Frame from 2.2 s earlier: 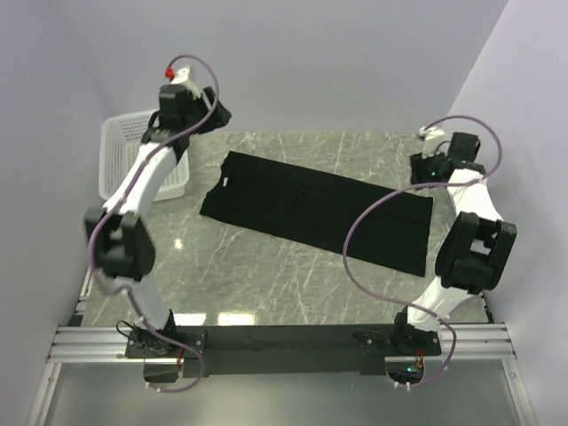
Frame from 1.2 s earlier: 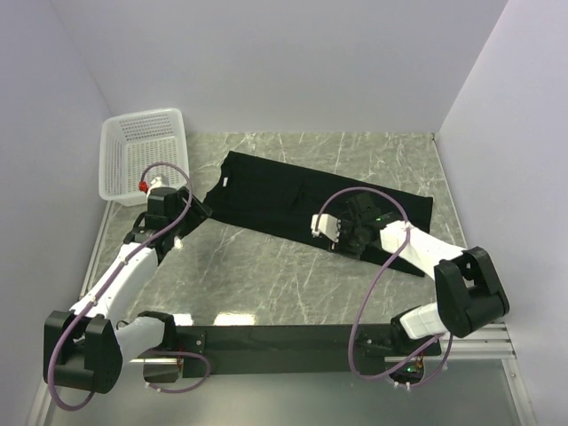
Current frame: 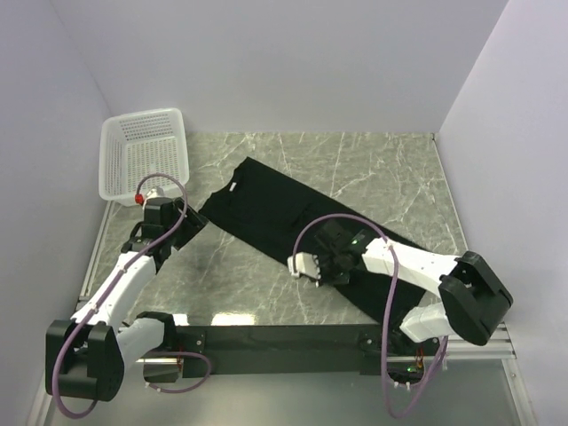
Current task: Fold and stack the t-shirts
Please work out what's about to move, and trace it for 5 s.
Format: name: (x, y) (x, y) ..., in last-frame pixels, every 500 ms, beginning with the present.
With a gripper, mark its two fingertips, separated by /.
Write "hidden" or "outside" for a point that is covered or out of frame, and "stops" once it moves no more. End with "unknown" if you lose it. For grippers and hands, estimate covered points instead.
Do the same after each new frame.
black t-shirt: (319, 241) (319, 248) (319, 248) (319, 248) (319, 248) (322, 245) (334, 229) (341, 225) stops
robot's left gripper: (191, 233)/(206, 220) (191, 229)/(206, 215) (190, 229)/(205, 215) (192, 230)/(205, 215) (193, 231)/(207, 217) (193, 231)/(207, 217) (194, 231)/(208, 217) (203, 226)/(216, 212) (253, 233)/(266, 228) (299, 283)/(314, 282) (328, 314)/(343, 309)
robot's right gripper: (327, 282)/(327, 282) (309, 246)/(311, 230) (287, 188)/(300, 183) (287, 185)/(300, 183) (287, 191)/(292, 190) (291, 187)/(291, 187) (322, 161)/(322, 161) (332, 160)/(341, 163) (368, 172)/(389, 164) (398, 238)/(424, 224) (402, 255)/(429, 244)

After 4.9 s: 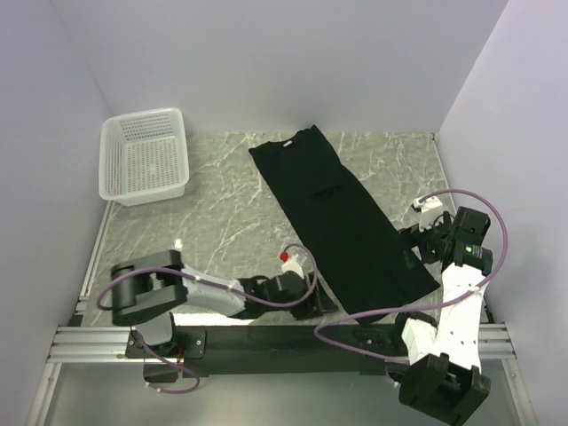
black t-shirt: (341, 225) (341, 225) (341, 224) (341, 223) (341, 223) (341, 223) (340, 221) (337, 216) (334, 212) stops
robot's left gripper: (322, 312)/(337, 307) (351, 322)/(360, 315) (359, 315)/(361, 313) (348, 306)/(348, 305) (352, 308)/(352, 308) (356, 309)/(356, 308) (359, 302)/(359, 302) (356, 290)/(356, 290) (362, 283)/(362, 282) (351, 281)/(351, 280) (341, 278)/(341, 277)
robot's right gripper: (402, 253)/(429, 242) (407, 258)/(433, 248) (409, 260)/(433, 251) (414, 272)/(436, 262) (424, 290)/(444, 284) (425, 293)/(439, 289) (426, 285)/(426, 285) (430, 260)/(430, 260) (421, 263)/(421, 263) (411, 256)/(411, 256) (405, 250)/(405, 250)

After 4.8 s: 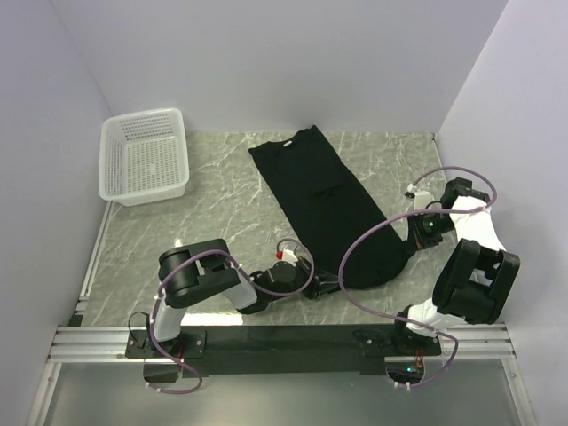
robot's left gripper: (342, 280)/(342, 280) (339, 276)/(340, 275) (339, 289)/(339, 289) (347, 291)/(347, 291) (350, 289)/(350, 288) (354, 286)/(354, 285) stops
robot's right gripper: (406, 252)/(406, 252) (405, 249)/(405, 249) (408, 255)/(408, 255) (413, 257)/(429, 250) (413, 276)/(417, 257) (401, 287)/(401, 266) (401, 286)/(401, 265) (401, 281)/(401, 261) (399, 272)/(398, 262) (398, 268)/(398, 266) (398, 264)/(398, 264)

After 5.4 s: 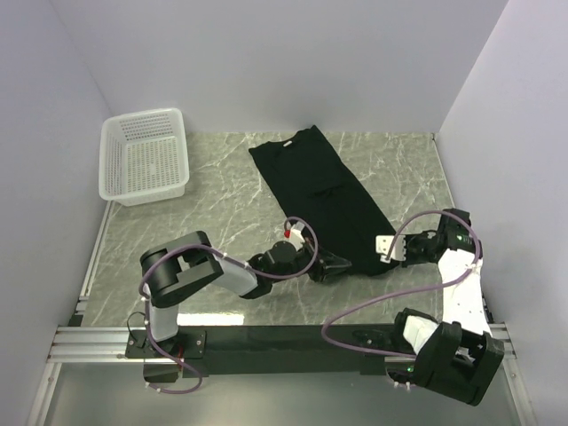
black t-shirt: (325, 202) (322, 199) (320, 194) (319, 193) (317, 191) stops
robot's left gripper: (350, 264)/(350, 264) (335, 243)/(335, 242) (318, 222)/(318, 221) (309, 214)/(309, 214) (300, 209)/(300, 209) (300, 207)/(300, 207) (298, 206)/(298, 205) (295, 203)/(295, 203) (294, 198)/(294, 198) (290, 200)/(291, 193) (282, 185)/(287, 173)
robot's right gripper: (398, 245)/(398, 245) (384, 226)/(384, 226) (370, 207)/(370, 207) (359, 190)/(359, 190) (351, 185)/(351, 185) (353, 176)/(353, 176) (350, 177)/(350, 177) (347, 174)/(347, 174) (344, 169)/(344, 169) (341, 165)/(344, 157) (340, 162)/(345, 152)

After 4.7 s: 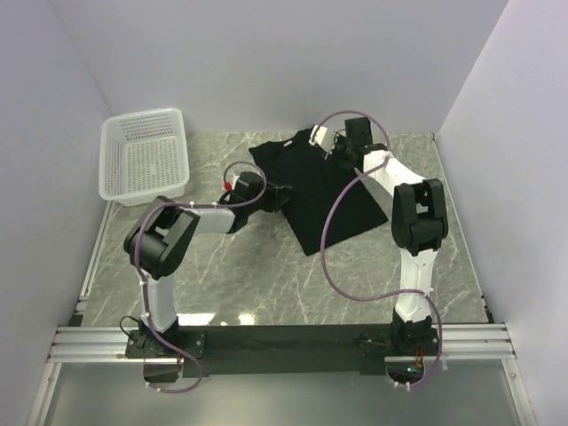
black t-shirt: (316, 188) (316, 188) (316, 188) (316, 188) (316, 188) (316, 188) (316, 188) (314, 191) (319, 214) (323, 242) (322, 242)
robot's left gripper: (287, 197)/(290, 187) (278, 192)/(285, 180) (297, 261)/(308, 251) (308, 264)/(316, 250) (308, 257)/(313, 248) (312, 250)/(312, 250) (312, 251)/(313, 250) (311, 254)/(311, 254) (315, 271)/(315, 270) (326, 307)/(327, 307) (313, 293)/(313, 293)
robot's right gripper: (339, 160)/(343, 151) (353, 167)/(359, 156) (390, 235)/(390, 220) (385, 229)/(383, 214) (385, 229)/(383, 214) (386, 233)/(383, 218) (383, 230)/(379, 216) (378, 221)/(378, 221) (388, 238)/(388, 238) (400, 267)/(400, 267) (397, 244)/(397, 244)

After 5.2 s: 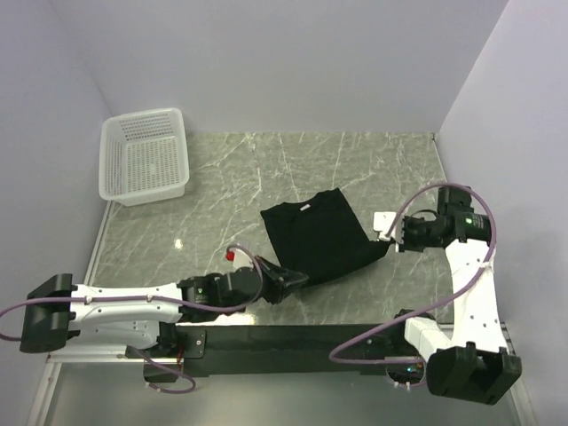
black t-shirt: (320, 238) (322, 228) (320, 224) (317, 221) stops
robot's left gripper: (305, 275)/(306, 275) (297, 235)/(297, 234) (285, 220)/(285, 220) (274, 216)/(274, 216) (267, 215)/(267, 215) (270, 212)/(271, 211) (268, 207)/(268, 207) (258, 208)/(266, 195) (266, 209)/(275, 199) (294, 243)/(300, 238) (291, 262)/(295, 259)
robot's right gripper: (389, 237)/(389, 237) (376, 193)/(376, 193) (362, 181)/(362, 181) (349, 178)/(349, 178) (341, 178)/(341, 178) (343, 176)/(343, 176) (341, 172)/(341, 172) (337, 166)/(348, 154) (343, 182)/(349, 173) (354, 219)/(357, 216) (357, 220)/(359, 218)

